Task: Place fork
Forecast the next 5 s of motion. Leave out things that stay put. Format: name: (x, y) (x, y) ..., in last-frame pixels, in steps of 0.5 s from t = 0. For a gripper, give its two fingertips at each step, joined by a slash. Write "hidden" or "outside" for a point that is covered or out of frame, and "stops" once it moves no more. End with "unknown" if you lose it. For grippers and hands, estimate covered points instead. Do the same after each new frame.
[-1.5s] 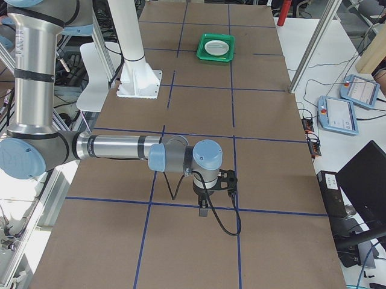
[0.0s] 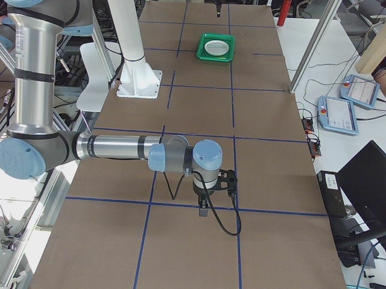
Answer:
pale plastic fork: (218, 17) (218, 29) (217, 41) (217, 47) stops
right gripper: (218, 17)/(218, 16) (218, 29)/(218, 28) (217, 42)/(217, 40) (217, 47)/(217, 46) (217, 48)/(217, 47) (217, 48)/(217, 47) (217, 48)/(217, 45) (217, 44)/(217, 42) (217, 41)/(217, 38) (218, 37)/(218, 34) (220, 33)/(220, 31)

